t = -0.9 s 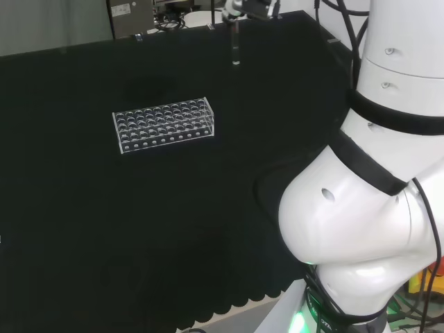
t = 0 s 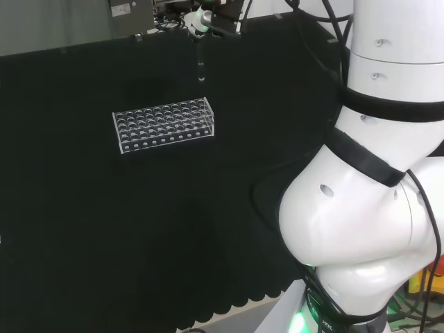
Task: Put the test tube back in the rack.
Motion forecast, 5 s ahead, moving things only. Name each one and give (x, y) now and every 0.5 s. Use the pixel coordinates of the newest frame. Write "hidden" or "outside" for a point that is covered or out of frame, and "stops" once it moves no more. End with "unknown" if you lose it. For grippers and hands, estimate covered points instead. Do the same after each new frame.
clear test tube: (201, 59) (201, 70) (201, 77) (201, 83) (201, 89) (200, 94) (199, 98) (199, 100) (200, 102) (199, 102) (198, 98)
robot's hand: (201, 35) (201, 46) (199, 53) (200, 59) (200, 69) (199, 73) (197, 78) (198, 84) (200, 83) (193, 83) (188, 76)

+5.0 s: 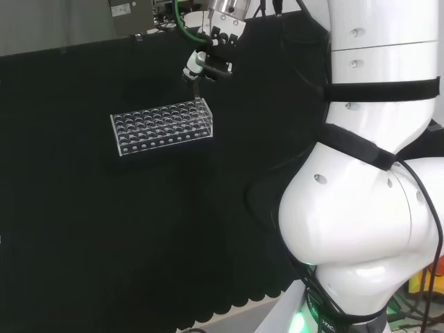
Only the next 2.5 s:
clear test tube: (198, 98) (198, 100) (197, 103) (195, 107) stops
robot's hand: (188, 76) (190, 80) (195, 85) (193, 93) (188, 96) (188, 87)

